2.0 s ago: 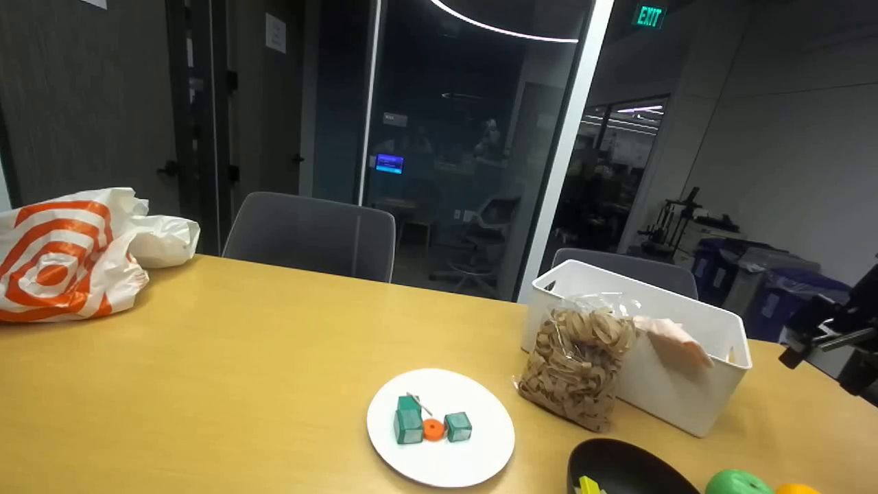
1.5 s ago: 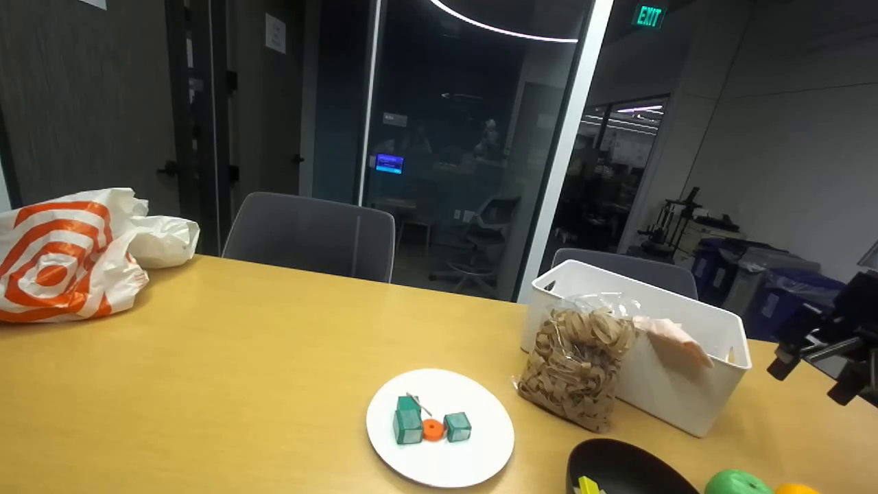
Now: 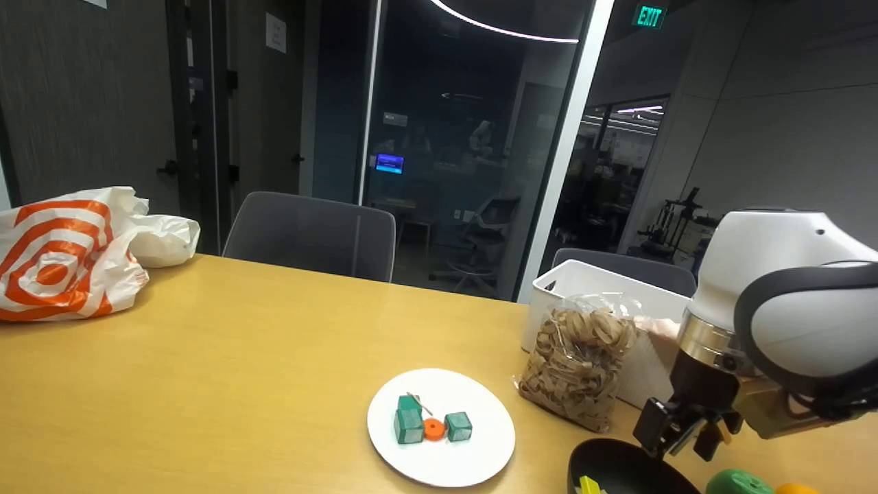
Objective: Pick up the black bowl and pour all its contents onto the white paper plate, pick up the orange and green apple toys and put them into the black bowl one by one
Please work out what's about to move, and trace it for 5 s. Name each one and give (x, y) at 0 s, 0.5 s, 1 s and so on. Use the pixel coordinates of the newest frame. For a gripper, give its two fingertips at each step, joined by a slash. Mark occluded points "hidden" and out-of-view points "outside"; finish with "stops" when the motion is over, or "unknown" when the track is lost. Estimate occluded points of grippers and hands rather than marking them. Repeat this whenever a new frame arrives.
black bowl: (638, 489) (638, 489) (634, 486) (624, 481) (613, 475) (631, 462) (641, 443) (607, 399) (573, 374) (536, 357) (515, 351)
yellow cube: (589, 489) (589, 489) (587, 485) (585, 477) (582, 469) (591, 458) (594, 444) (565, 408) (540, 382) (510, 381) (499, 388)
yellow cube: hidden hidden hidden hidden (615, 489) (623, 475) (625, 459) (589, 423) (564, 396) (527, 377) (509, 365)
tan rubber band: (584, 491) (584, 491) (583, 486) (580, 474) (576, 462) (586, 448) (593, 430) (572, 388) (547, 363) (512, 348) (490, 350)
tan rubber band: hidden hidden hidden hidden (595, 493) (609, 487) (617, 478) (586, 439) (558, 409) (522, 387) (504, 375)
gripper: (699, 455)/(651, 467) (686, 464)/(637, 470) (670, 473)/(640, 477) (655, 474)/(651, 474) (655, 471)/(652, 472) (687, 473)/(684, 474) (679, 416)/(676, 417) (644, 349)/(642, 352) (611, 329)/(608, 331) (570, 310)/(567, 312) (549, 305)/(547, 307)

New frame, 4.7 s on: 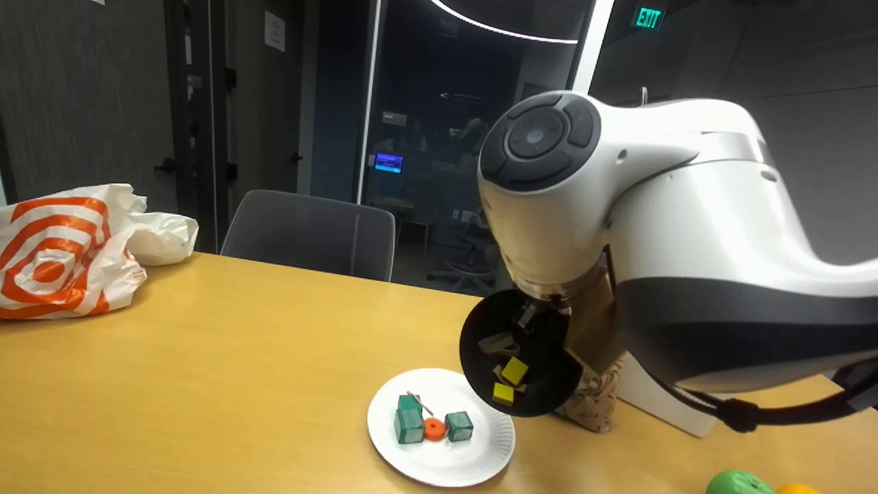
black bowl: (523, 353) (509, 350) (498, 342) (488, 334) (494, 310) (485, 314) (490, 287) (496, 263) (513, 288) (569, 298) (585, 336)
yellow cube: (503, 394) (494, 384) (473, 419) (451, 457) stops
yellow cube: (514, 370) (504, 360) (493, 390) (481, 423) stops
tan rubber band: (498, 344) (483, 355) (477, 352) (472, 347) (476, 324) (468, 332) (468, 367) (468, 402) stops
tan rubber band: (509, 380) (500, 370) (493, 361) (486, 353) (490, 328) (481, 334) (499, 374) (519, 413) stops
gripper: (558, 306)/(555, 308) (545, 303)/(542, 305) (533, 300)/(531, 302) (525, 289)/(523, 291) (536, 272)/(533, 274) (524, 275)/(522, 278) (534, 233)/(532, 235) (539, 227)/(536, 230) (551, 253)/(548, 255) (607, 258)/(605, 260) (621, 295)/(619, 297)

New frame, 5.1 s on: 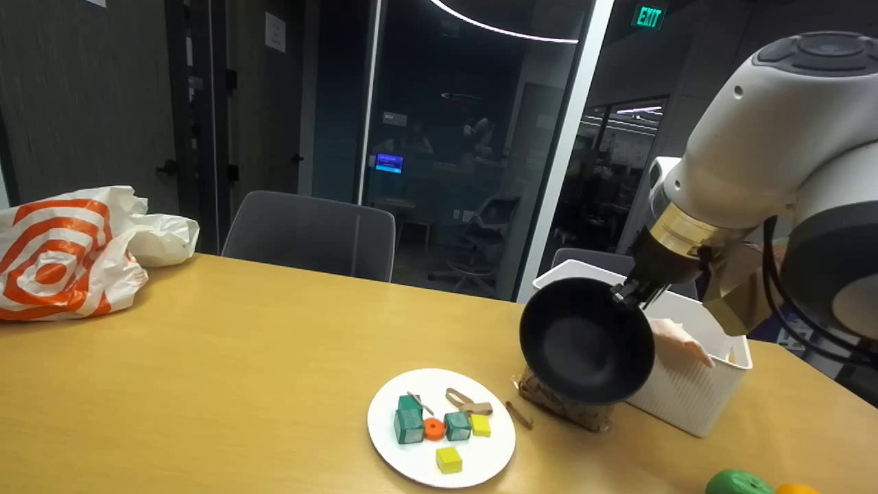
black bowl: (587, 342) (607, 391) (626, 441) (626, 467) (613, 476) (607, 481) stops
gripper: (623, 307)/(620, 309) (653, 408)/(651, 409) (669, 438)/(668, 439) (660, 451)/(658, 452) (653, 462)/(646, 465) (666, 449)/(638, 462) (699, 424)/(661, 439) (737, 424)/(693, 435) (770, 450)/(721, 454) (773, 466)/(723, 468) (765, 484)/(715, 486)

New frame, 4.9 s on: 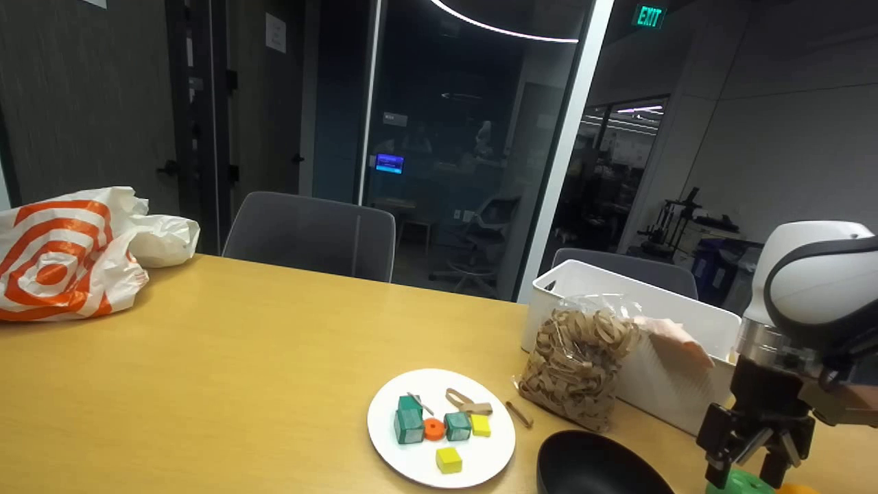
green toy apple: (739, 491) (738, 493) (742, 493) (713, 461) (660, 461) (612, 475) (584, 473) (595, 476) (580, 478) stops
gripper: (768, 483)/(718, 485) outside outside (724, 444)/(688, 454) (668, 437)/(639, 460) (650, 443)/(618, 476) (702, 433)/(663, 453) (814, 467)/(757, 465) outside/(771, 487) outside outside

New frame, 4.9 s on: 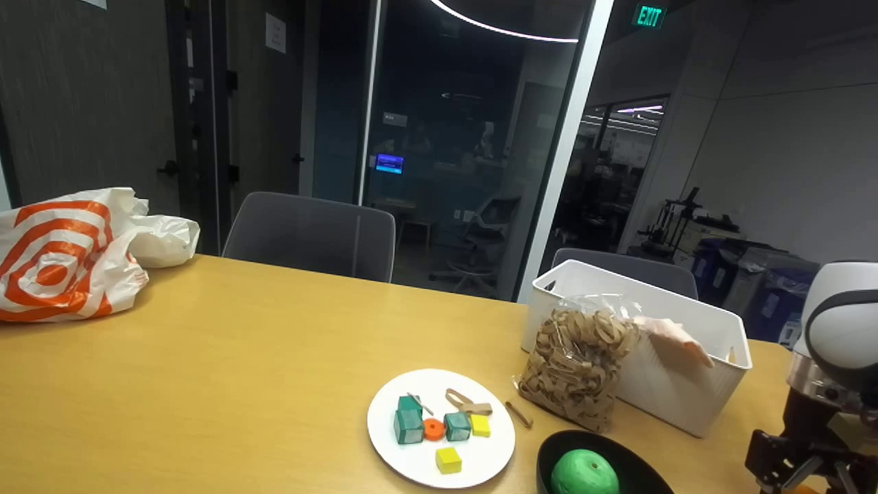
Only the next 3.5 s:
toy orange: (798, 493) (772, 465) (704, 461) hidden hidden hidden hidden hidden
gripper: outside (794, 461)/(744, 462) (716, 447)/(682, 464) (671, 471)/outside (660, 470)/outside (708, 447)/(685, 485) (739, 389)/(712, 419) (750, 388)/(722, 417)

